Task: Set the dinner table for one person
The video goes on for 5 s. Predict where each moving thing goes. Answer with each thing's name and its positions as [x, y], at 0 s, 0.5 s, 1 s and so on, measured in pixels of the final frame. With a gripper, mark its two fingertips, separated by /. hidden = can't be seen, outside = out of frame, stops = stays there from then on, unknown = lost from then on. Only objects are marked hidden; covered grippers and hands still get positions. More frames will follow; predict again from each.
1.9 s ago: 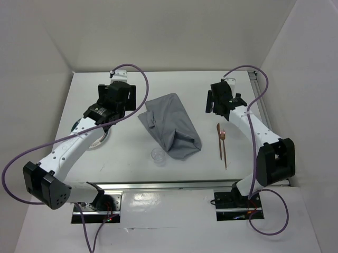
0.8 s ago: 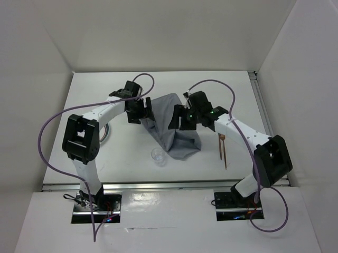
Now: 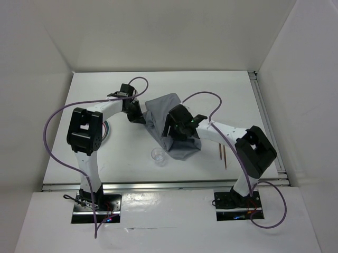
grey cloth placemat: [171, 126] [171, 126] [171, 126] [169, 123] [165, 107] [167, 107] [168, 107] [168, 107] [165, 105] [160, 103] [159, 102]
robot's left gripper: [145, 123]/[145, 123] [137, 120]/[149, 116] [141, 119]/[149, 116] [142, 117]/[142, 117] [137, 89]/[139, 88] [127, 91]/[138, 88] [143, 140]/[155, 134] [155, 137]/[165, 131] [150, 132]/[150, 132] [141, 121]/[141, 121] [140, 124]/[140, 124]
robot's right gripper: [163, 136]/[175, 139] [164, 140]/[176, 143] [164, 141]/[172, 143] [169, 126]/[169, 126] [197, 97]/[199, 103] [186, 102]/[193, 109] [191, 107]/[201, 110] [193, 112]/[205, 112] [191, 116]/[202, 112] [181, 129]/[190, 120] [176, 126]/[181, 120]

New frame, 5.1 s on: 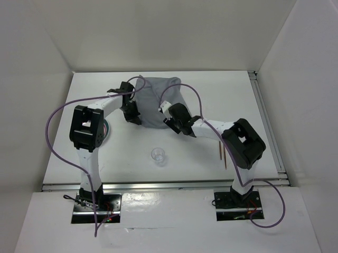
grey cloth placemat: [160, 102] [160, 102] [164, 102] [164, 106] [165, 102] [167, 96] [168, 85] [171, 94] [169, 102] [169, 86] [172, 96]
robot's left gripper: [140, 124]/[140, 124] [138, 122]/[138, 122] [131, 107]/[131, 107] [129, 105]/[129, 105] [112, 68]/[112, 68] [116, 70]/[116, 70] [122, 65]/[122, 65] [113, 72]/[113, 72] [118, 71]/[118, 71] [125, 59]/[125, 59] [125, 120]/[137, 113]
robot's right gripper: [176, 126]/[181, 120] [179, 111]/[179, 111] [208, 114]/[208, 114] [209, 98]/[209, 98] [226, 79]/[226, 79] [227, 74]/[227, 74] [219, 70]/[219, 70] [232, 71]/[232, 71] [226, 70]/[226, 70] [217, 63]/[217, 63] [205, 125]/[214, 132]

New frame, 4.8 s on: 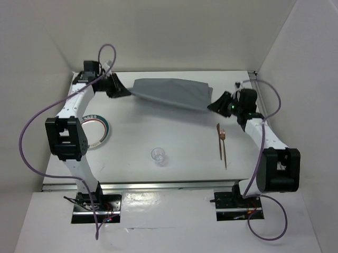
grey cloth placemat: [172, 93] [172, 103] [171, 108] [170, 108] [166, 112] [164, 116] stops
white plate with green rim: [90, 131] [90, 131] [90, 131] [90, 131] [90, 131] [90, 131] [90, 131] [90, 131] [91, 130] [96, 121] [131, 102]
robot's left gripper: [129, 94]/[131, 94] [118, 111]/[126, 107] [125, 134]/[135, 128] [131, 126]/[131, 126] [126, 136]/[126, 136] [117, 142]/[126, 137] [96, 123]/[106, 116] [82, 152]/[89, 138] [86, 151]/[90, 140] [88, 131]/[88, 131] [112, 107]/[112, 107]
robot's right gripper: [209, 106]/[212, 108] [216, 113]/[218, 115] [209, 125]/[214, 131] [204, 130]/[211, 137] [204, 136]/[204, 136] [201, 137]/[210, 143] [205, 109]/[215, 114] [202, 115]/[212, 119] [202, 116]/[212, 120] stops

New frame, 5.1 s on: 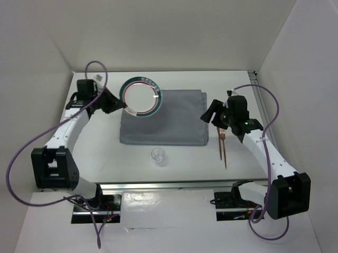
white plate with green rim: [140, 97] [164, 111] [167, 114] stops
copper knife: [219, 141] [219, 141] [219, 141] [219, 141] [219, 141] [218, 140] [207, 124] [197, 113] [194, 119] [192, 121] [192, 121]
robot's left gripper: [124, 105]/[124, 105] [149, 115]/[149, 115] [147, 120]/[155, 114] [143, 111]/[155, 107] [137, 114]/[149, 111] [137, 119]/[149, 115] [136, 118]/[149, 115] [134, 119]/[147, 115] [132, 118]/[145, 115] stops
robot's right gripper: [201, 117]/[212, 121] [204, 119]/[216, 123] [205, 121]/[217, 125] [215, 132]/[223, 136] [215, 141]/[221, 143] [216, 141]/[220, 143] [217, 129]/[217, 129] [195, 121]/[195, 121] [193, 121]/[193, 121] [191, 120]/[195, 121] [205, 109]/[214, 112]

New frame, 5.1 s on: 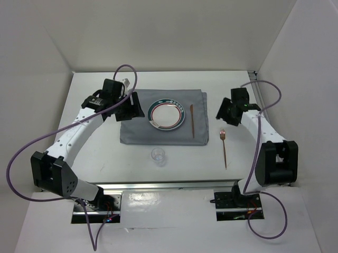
copper fork: [224, 149] [224, 149] [223, 147] [199, 131] [151, 107] [137, 117] [136, 118] [134, 119] stops
clear drinking glass: [158, 156] [158, 156] [158, 156] [158, 156] [158, 156] [158, 156] [158, 156] [158, 156] [158, 156] [160, 154] [171, 131]
robot's left gripper: [131, 118]/[144, 115] [132, 121]/[145, 118] [132, 121]/[145, 118] [128, 116]/[141, 113] [106, 106]/[120, 101] [103, 109]/[116, 103] [101, 111]/[115, 105] [98, 110]/[112, 104] [99, 115]/[113, 109] [100, 115]/[113, 109] [101, 117]/[115, 111]
robot's right gripper: [217, 118]/[227, 122] [219, 138]/[227, 142] [220, 143]/[222, 144] [209, 122]/[209, 122] [145, 103]/[145, 103] [136, 112]/[136, 112] [134, 112]/[139, 113] [140, 104]/[149, 105] [159, 146]/[175, 142] [161, 152]/[171, 150] [173, 130]/[173, 130]

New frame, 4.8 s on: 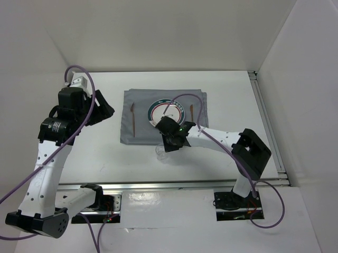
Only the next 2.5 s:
clear drinking glass: [163, 152] [184, 100] [191, 88] [192, 91] stops
robot's left gripper: [100, 115]/[113, 109] [102, 118]/[115, 113] [102, 121]/[115, 116] [102, 121]/[115, 117] [102, 122]/[116, 118] [103, 124]/[116, 119]
robot's right gripper: [168, 149]/[168, 149] [193, 88]/[193, 88] [195, 94]/[195, 94] [196, 93]/[198, 94] [190, 72]/[206, 76] [216, 110]/[234, 116]

